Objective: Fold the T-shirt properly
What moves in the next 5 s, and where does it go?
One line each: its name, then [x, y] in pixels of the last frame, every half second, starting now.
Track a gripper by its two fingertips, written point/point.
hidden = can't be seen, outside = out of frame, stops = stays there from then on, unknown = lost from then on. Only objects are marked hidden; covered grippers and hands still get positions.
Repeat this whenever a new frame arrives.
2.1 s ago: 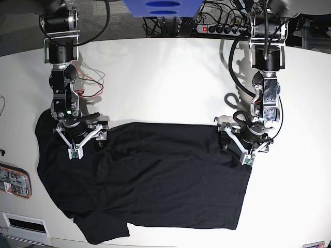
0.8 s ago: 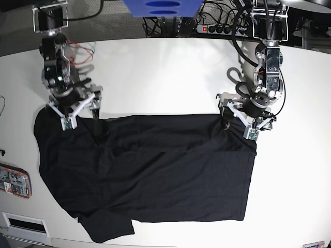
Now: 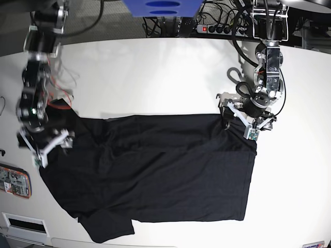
black T-shirt: [142, 169] [142, 169] [142, 162] [142, 150] [143, 137] [144, 126] [143, 117] [144, 113] [144, 110] [146, 109] [149, 105]
robot's left gripper: [248, 128]/[226, 123] [248, 128]/[226, 123] [249, 124]/[227, 118] [247, 107]/[224, 100] [257, 92]/[234, 86] [256, 79]/[233, 75] [253, 66]/[229, 62] [253, 61]/[230, 56] [263, 59]/[240, 55] [268, 59]/[245, 55] [271, 57]/[247, 51]
robot's right gripper: [67, 145]/[41, 143] [81, 136]/[58, 133] [78, 117]/[55, 115] [82, 101]/[58, 101] [74, 87]/[50, 87] [73, 72]/[49, 72] [75, 61]/[50, 63] [71, 60]/[47, 62] [68, 59]/[43, 60] [74, 62]/[48, 66] [68, 70]/[40, 73]

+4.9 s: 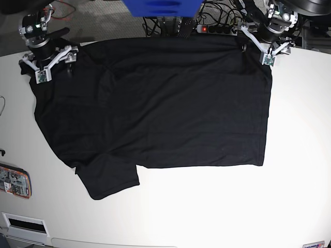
robot's left gripper: [269, 56]/[245, 51] [289, 64]/[264, 59] [303, 121]/[276, 119] [293, 130]/[266, 124] [291, 158]/[267, 156] [281, 173]/[260, 169] [273, 158]/[253, 156] [244, 155]/[236, 152] [238, 155]/[237, 155] [236, 154]/[235, 154] [232, 149]/[231, 149]
robot's right gripper: [66, 70]/[39, 74] [69, 68]/[41, 71] [66, 101]/[37, 103] [71, 116]/[42, 120] [94, 136]/[64, 138] [104, 127]/[75, 136] [103, 129]/[73, 137] [103, 128]/[73, 137] [99, 154]/[68, 162] [101, 171]/[76, 171] [108, 166]/[85, 166]

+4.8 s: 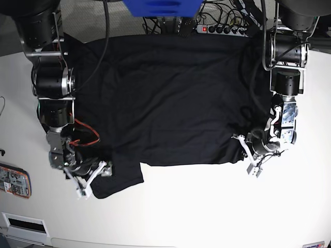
robot's left gripper: [231, 150]/[230, 150] [234, 149]/[234, 149] [235, 149]/[234, 149] [245, 151]/[245, 151] stops
robot's right gripper: [108, 167]/[85, 167] [105, 165]/[88, 165] [99, 164]/[98, 164] [99, 167]/[98, 167] [90, 182]/[90, 182] [88, 170]/[87, 170] [94, 156]/[78, 157] [92, 172]/[76, 171] [106, 176]/[90, 176] [109, 179]/[93, 178] [97, 167]/[82, 162]

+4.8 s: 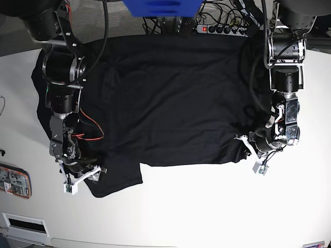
black T-shirt: [148, 103] [148, 103] [148, 103] [148, 103] [149, 103] [151, 109] [153, 114] [156, 127] [156, 125] [155, 124] [155, 122]
robot's left gripper: [245, 150]/[245, 150] [245, 150]/[245, 150] [245, 150]/[245, 150] [245, 150]/[245, 150] [256, 156]/[255, 156] [259, 162]/[258, 162] [261, 174]/[261, 174] [271, 182]/[270, 182] [265, 171]/[264, 171] [273, 165]/[272, 165] [268, 163]/[267, 162]
robot's right gripper: [97, 174]/[81, 170] [98, 166]/[82, 161] [109, 166]/[93, 162] [104, 163]/[103, 163] [103, 163]/[103, 163] [102, 171]/[102, 171] [102, 177]/[101, 176] [99, 191]/[98, 191] [96, 183]/[95, 183] [97, 177]/[96, 176] [86, 175]/[85, 174]

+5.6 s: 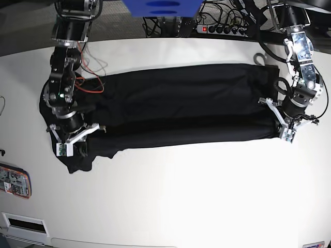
robot's left gripper: [281, 136]/[280, 136] [280, 125]/[279, 125] [276, 111]/[275, 111] [273, 101]/[273, 101] [278, 98]/[270, 96] [286, 96]/[278, 93] [286, 98]/[278, 95] [286, 100]/[278, 97] [284, 92]/[276, 89] [279, 94]/[271, 91] [271, 122]/[262, 119]
robot's right gripper: [80, 147]/[79, 147] [71, 141]/[70, 141] [72, 127]/[71, 127] [76, 120]/[71, 120] [80, 120]/[66, 119] [73, 121]/[59, 119] [73, 121]/[60, 119] [73, 121]/[60, 119] [73, 120]/[59, 118] [73, 121]/[59, 119] [85, 155]/[71, 153]

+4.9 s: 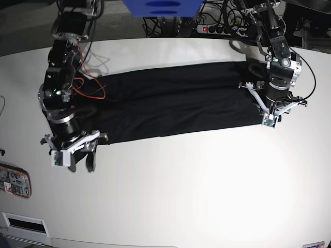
black T-shirt: [154, 104] [154, 106] [154, 108] [155, 109] [156, 109] [159, 109] [159, 109] [159, 109] [158, 109] [180, 110] [192, 111]
robot's left gripper: [273, 120]/[264, 118] [256, 106]/[248, 103] [259, 113]/[251, 111] [261, 115]/[253, 113] [279, 133]/[270, 131] [301, 129]/[286, 128] [297, 106]/[287, 107] [277, 110]/[266, 109] [267, 109]/[265, 109] [298, 115]/[296, 115] [290, 130]/[288, 130]
robot's right gripper: [87, 160]/[72, 159] [95, 126]/[82, 124] [80, 124]/[69, 121] [72, 137]/[59, 134] [89, 157]/[74, 157] [125, 121]/[110, 126] [144, 111]/[128, 118] stops

